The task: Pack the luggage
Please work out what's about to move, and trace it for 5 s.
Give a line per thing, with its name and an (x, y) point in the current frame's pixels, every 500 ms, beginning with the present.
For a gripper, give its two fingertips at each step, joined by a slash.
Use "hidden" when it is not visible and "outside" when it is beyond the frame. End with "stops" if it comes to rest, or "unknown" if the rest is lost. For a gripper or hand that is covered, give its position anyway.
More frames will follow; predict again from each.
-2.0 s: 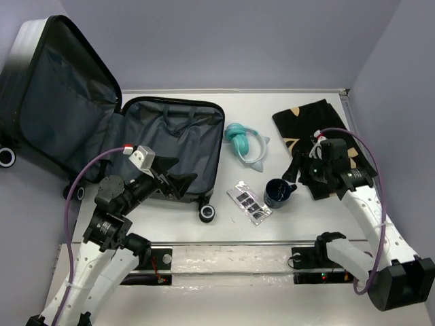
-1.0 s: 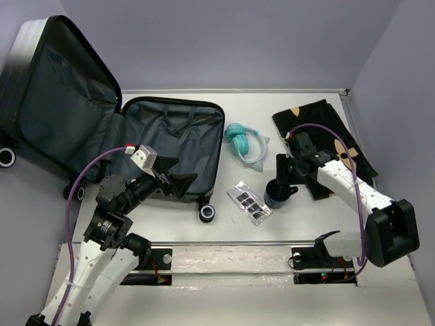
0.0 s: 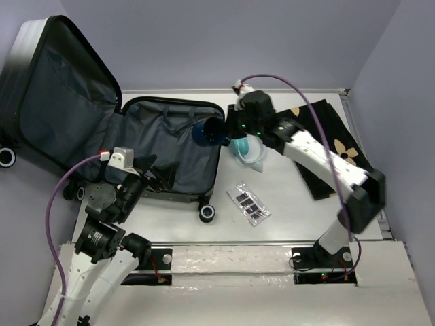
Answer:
dark blue mug: (209, 132) (174, 134) (169, 153) (167, 158) stops
teal cat-ear headphones: (245, 145) (245, 145) (245, 145) (245, 145) (245, 145) (239, 139) (190, 118) (163, 129) (154, 132) stops
clear packet with black squares: (249, 203) (249, 203) (249, 203) (249, 203) (249, 203) (249, 203) (249, 203) (249, 203) (249, 203) (248, 204) (243, 210)
robot's left gripper: (156, 154)/(178, 160) (135, 157)/(159, 154) (135, 157)/(158, 154) (136, 157)/(159, 155) stops
robot's right gripper: (222, 128)/(223, 128) (183, 129)/(184, 129) (175, 144)/(186, 137) (241, 124)/(259, 124) (260, 154)/(269, 156) (274, 139)/(275, 139) (204, 120)/(206, 120) (182, 122)/(197, 120) (243, 172)/(262, 168) (252, 201)/(267, 198) (252, 209)/(252, 209)

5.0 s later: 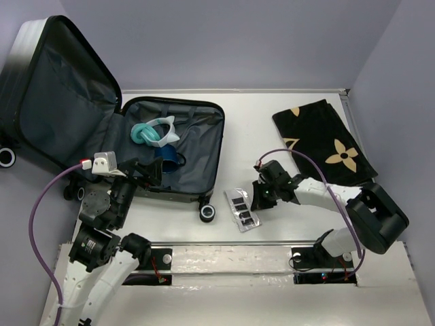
clear packet with black squares: (243, 210) (240, 183) (202, 129) (194, 150) stops
black towel with tan flowers: (324, 149) (324, 149) (324, 149) (324, 149) (321, 150) (291, 164) (291, 168) (291, 168) (291, 166) (289, 163) (286, 162)
robot's left gripper: (138, 157)/(161, 156) (138, 157)/(161, 155) (138, 157)/(161, 155) (148, 157)/(170, 158) (172, 159)/(190, 163) (195, 161)/(204, 162) (217, 165)/(231, 168) (223, 170)/(240, 176) (224, 170)/(241, 177) (248, 154)/(267, 159) (239, 143)/(257, 145)
robot's right gripper: (252, 209)/(252, 209) (247, 185)/(248, 185) (208, 129)/(215, 129) (274, 119)/(286, 122) (292, 147)/(294, 147) (267, 180)/(275, 179) (308, 157)/(328, 169) (327, 178)/(343, 195) (320, 181)/(324, 186) (327, 178)/(328, 178) (323, 173)/(324, 174)

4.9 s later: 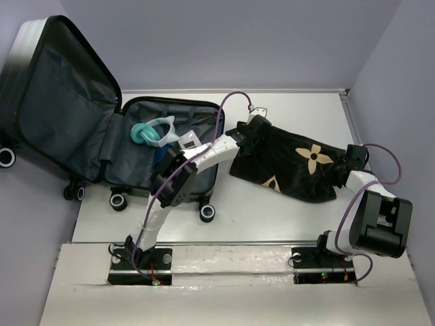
black towel with tan flowers: (287, 162) (285, 160) (287, 161) (272, 119) (173, 131) (161, 141) (162, 143) (163, 144) (163, 144) (165, 143) (169, 142)
space-print hard-shell suitcase: (109, 122) (109, 122) (109, 122) (109, 122) (109, 122) (109, 122) (109, 122) (109, 122) (109, 122) (117, 122) (143, 126)
robot's left gripper: (246, 143)/(264, 146) (240, 143)/(256, 145) (257, 149)/(257, 149) (244, 90)/(244, 90) (128, 107)/(128, 107) (113, 130)/(130, 118) (78, 125)/(101, 108) (51, 184)/(67, 162) (46, 171)/(55, 160) (58, 153)/(58, 152) (104, 158)/(106, 157)
robot's right gripper: (323, 176)/(324, 177) (322, 171)/(323, 171) (322, 164)/(323, 165) (316, 130)/(317, 131) (208, 125)/(209, 125) (187, 143)/(202, 142) (190, 120)/(211, 115) (220, 166)/(235, 158) (218, 172)/(234, 164) (215, 165)/(218, 164) (224, 158)/(225, 157)

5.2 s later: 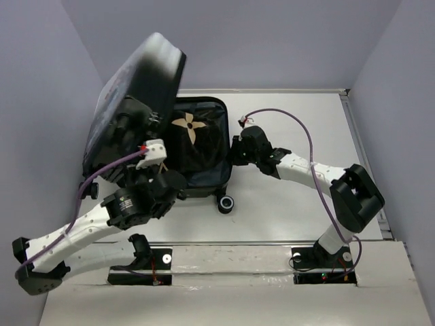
space-print hard-shell suitcase: (158, 129) (186, 144) (210, 153) (210, 153) (210, 153) (210, 153) (203, 159) (221, 163) (259, 157) (257, 156) (247, 155)
robot's left gripper: (129, 158)/(131, 158) (210, 150)/(237, 162) (153, 96)/(175, 90) (141, 73)/(158, 63) (168, 72)/(181, 67) (184, 82)/(195, 82) (160, 104)/(172, 102) (129, 150)/(143, 142) (170, 165)/(185, 160) (191, 181)/(198, 180) (204, 198)/(209, 198)
robot's right gripper: (226, 158)/(228, 158) (245, 161)/(246, 161) (266, 171)/(278, 170) (281, 152)/(282, 152) (240, 202)/(240, 202) (241, 199)/(241, 199) (260, 180)/(260, 180) (251, 124)/(254, 124) (242, 125)/(260, 121) (297, 111)/(315, 120) (233, 91)/(243, 99)

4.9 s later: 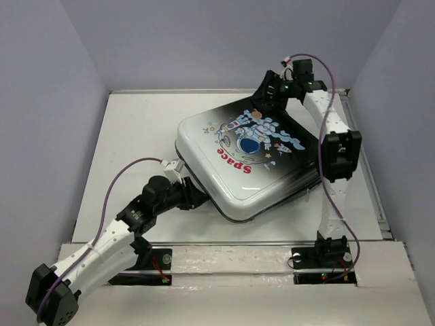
space-print hard-shell suitcase: (250, 157) (239, 151) (236, 146) (241, 141) (242, 141) (243, 141) (244, 139) (245, 135) stops
robot's left gripper: (203, 196)/(208, 196) (207, 199)/(212, 200) (207, 191)/(213, 190) (198, 170)/(213, 168) (205, 183)/(208, 183) (230, 212)/(234, 213) (235, 197)/(239, 198) (228, 191)/(231, 191) (227, 190)/(230, 190) (228, 187)/(232, 187) (233, 188)/(237, 188)
robot's right gripper: (251, 98)/(264, 105) (220, 84)/(229, 92) (253, 83)/(253, 82) (266, 182)/(269, 181) (272, 188)/(272, 188) (256, 209)/(264, 205) (260, 197)/(267, 194) (259, 195)/(271, 192) (253, 191)/(262, 186) (252, 193)/(252, 193) (236, 197)/(236, 197)

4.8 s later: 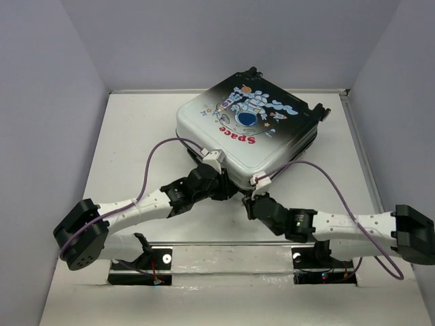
space-print hard-shell suitcase: (247, 133) (247, 133) (246, 133) (246, 133) (238, 130) (225, 134) (217, 137) (214, 138) (215, 138) (214, 136) (213, 133)
robot's left gripper: (233, 188)/(237, 188) (206, 171)/(222, 171) (162, 91)/(179, 84) (175, 97)/(183, 91) (183, 119)/(187, 114) (161, 151)/(164, 145) (139, 138)/(155, 130) (163, 171)/(165, 170) (176, 186)/(176, 186) (194, 183)/(194, 183) (214, 183)/(217, 183)
robot's right gripper: (240, 200)/(240, 200) (224, 197)/(233, 195) (265, 190)/(265, 190) (292, 166)/(292, 166) (282, 154)/(282, 154) (270, 137)/(272, 137) (271, 113)/(276, 113) (270, 174)/(270, 173) (263, 183)/(271, 181) (258, 177)/(264, 175) (261, 173)/(261, 173)

